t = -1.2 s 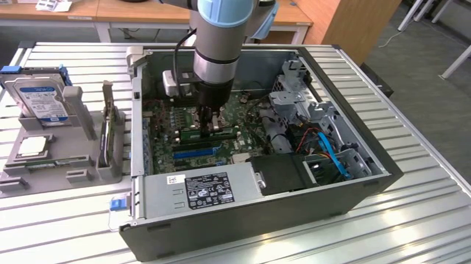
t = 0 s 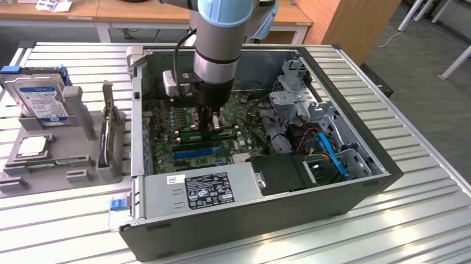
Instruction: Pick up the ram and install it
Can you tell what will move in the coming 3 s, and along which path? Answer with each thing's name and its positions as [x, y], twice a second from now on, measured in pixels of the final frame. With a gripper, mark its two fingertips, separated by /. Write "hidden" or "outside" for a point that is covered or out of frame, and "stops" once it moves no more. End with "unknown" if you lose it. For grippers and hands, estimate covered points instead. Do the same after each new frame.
gripper: [202, 132]/[204, 140] [202, 128]/[204, 135] [203, 121]/[205, 128] [204, 113]/[207, 121] [205, 111]/[207, 118] stops

